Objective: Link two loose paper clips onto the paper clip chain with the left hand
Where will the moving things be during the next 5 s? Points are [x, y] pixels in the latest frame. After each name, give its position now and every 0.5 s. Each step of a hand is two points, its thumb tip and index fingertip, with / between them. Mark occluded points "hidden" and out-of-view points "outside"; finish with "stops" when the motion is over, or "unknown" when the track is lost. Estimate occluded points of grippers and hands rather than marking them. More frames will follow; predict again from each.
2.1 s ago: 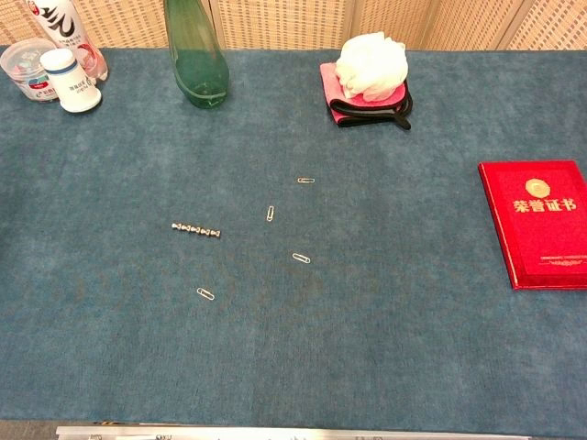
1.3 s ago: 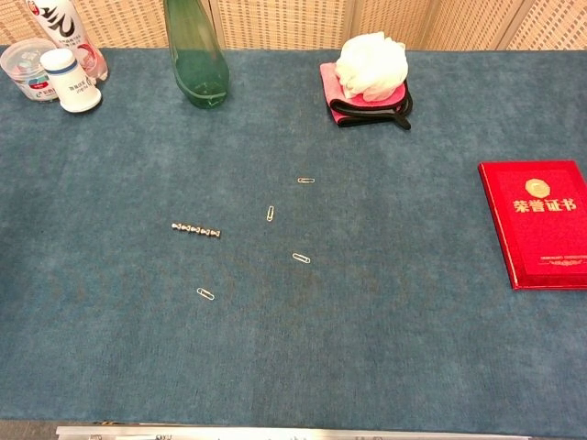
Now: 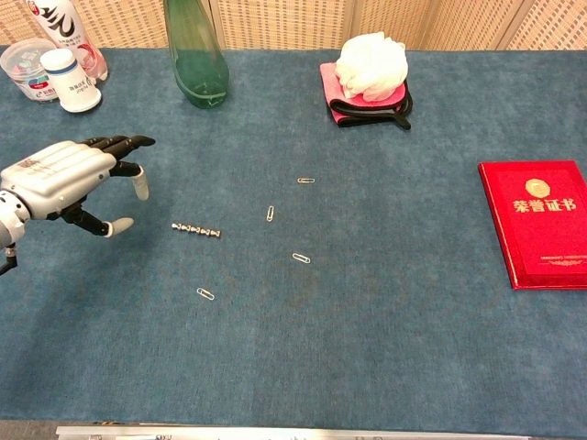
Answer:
silver magnetic bead chain: [196, 230] [196, 230] [196, 230] [196, 230] [196, 230] [196, 230] [195, 231] [194, 229] [188, 229] [178, 228] [166, 237]
left robot hand: [131, 221]/[144, 198] [150, 230]/[161, 208] [163, 231]/[172, 212] [170, 233]/[176, 215] [177, 235]/[180, 220] [188, 240]/[188, 225] [187, 237]/[185, 225] [187, 236]/[182, 229] [181, 236]/[175, 228] [172, 236]/[165, 227] [164, 245]/[155, 236]

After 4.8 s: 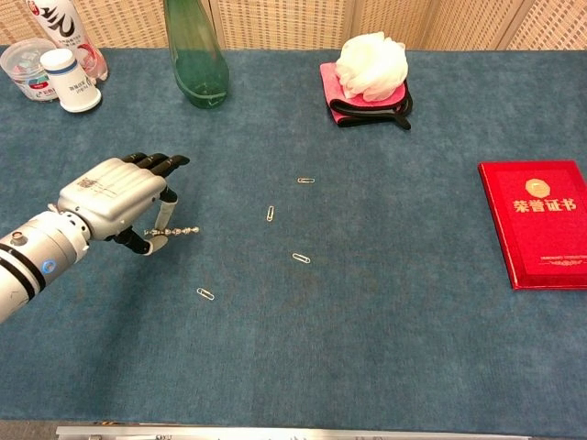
silver magnetic bead chain: [172, 231] [157, 247] [158, 268] [170, 283] [178, 294] [181, 289] [185, 274] [199, 257] [218, 241] [228, 229] [236, 225]
silver paper clip: [205, 294] [205, 294] [205, 294] [205, 294] [205, 294] [205, 289] [208, 273] [220, 258] [237, 241] [245, 230] [250, 225]
left robot hand: [166, 238]/[159, 229] [160, 255]/[150, 246] [160, 276]/[150, 267] [172, 292]/[162, 282] [180, 302]/[171, 292] [186, 298]/[176, 287] [189, 283]/[179, 272] [205, 267]/[195, 256] [224, 249]/[214, 239] [234, 237]/[225, 228] [241, 232]/[232, 222]

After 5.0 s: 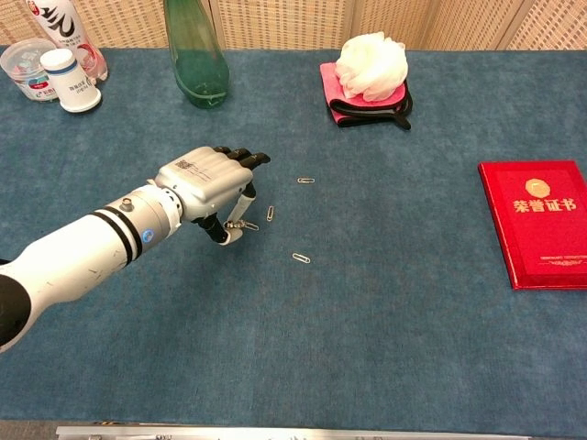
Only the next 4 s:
silver magnetic bead chain: [236, 225] [241, 214] [252, 217] [258, 218] [238, 204] [162, 191] [127, 218] [116, 225] [116, 225]
silver paper clip: [250, 225] [257, 216] [266, 219] [271, 219] [255, 204] [180, 192] [149, 215] [139, 221] [139, 221]
silver paper clip: [271, 214] [271, 214] [269, 212] [268, 211] [251, 196] [173, 185] [150, 211] [140, 217] [140, 217]
left robot hand: [241, 232]/[232, 222] [248, 222]/[238, 213] [258, 224]/[248, 214] [263, 225]/[254, 214] [246, 211]/[235, 202] [171, 194]/[157, 188] [125, 206]/[127, 190] [41, 205]/[56, 169] outside

